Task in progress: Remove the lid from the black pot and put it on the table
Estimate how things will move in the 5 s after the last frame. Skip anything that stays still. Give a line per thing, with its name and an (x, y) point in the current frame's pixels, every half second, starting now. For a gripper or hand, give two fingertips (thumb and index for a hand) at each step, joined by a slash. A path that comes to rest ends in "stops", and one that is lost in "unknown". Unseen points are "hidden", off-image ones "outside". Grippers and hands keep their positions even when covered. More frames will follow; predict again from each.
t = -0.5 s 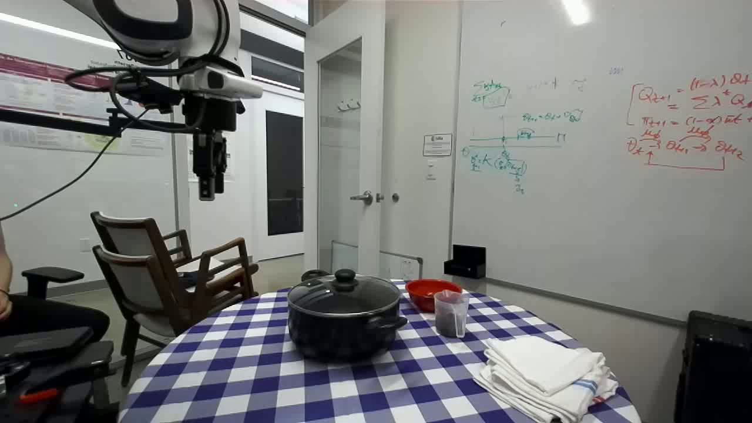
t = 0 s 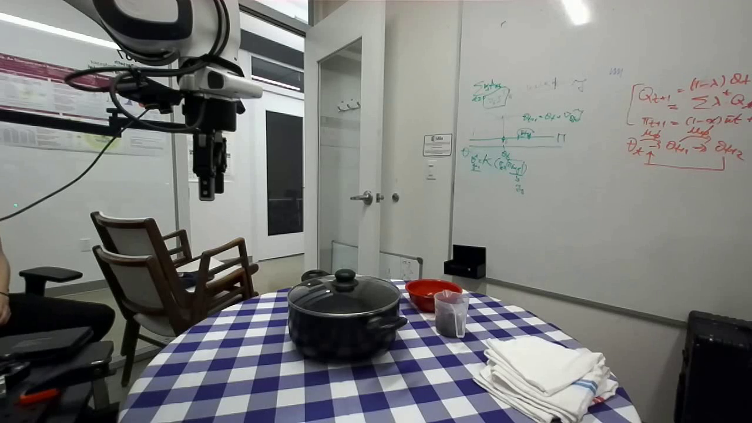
human hand: outside outside outside (87, 252)/(99, 249) (90, 262)/(105, 258) (82, 272)/(97, 267) (77, 275)/(92, 271) (76, 276)/(91, 271) (74, 277)/(89, 272) (71, 278)/(86, 274) (68, 280)/(83, 276)
gripper: (209, 201)/(219, 194) (210, 202)/(220, 195) (262, 219)/(265, 210) (317, 245)/(310, 237) (348, 257)/(333, 251) (360, 270)/(341, 263) (357, 281)/(336, 273) (352, 281)/(333, 272) (351, 279)/(333, 269) (350, 284)/(333, 274) (349, 285)/(339, 279)

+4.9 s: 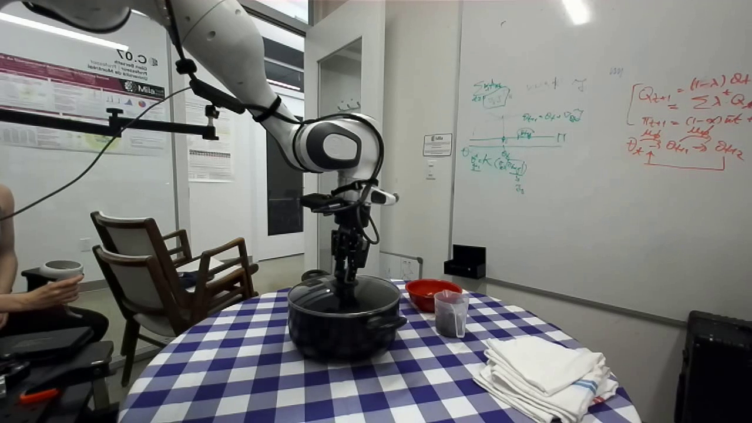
glass pot lid with black knob: (344, 294) (329, 278) (313, 262) (294, 252) (254, 314) (251, 362) (248, 394) (246, 405) (250, 410) (256, 413) (258, 414)
gripper: (349, 285)/(339, 279) (348, 284)/(338, 278) (336, 246)/(325, 241) (299, 237)/(291, 232) (246, 313)/(249, 298) (242, 363)/(256, 342) (240, 395)/(259, 372) (242, 401)/(259, 378) (238, 414)/(252, 391) (253, 414)/(265, 391) (257, 419)/(267, 394)

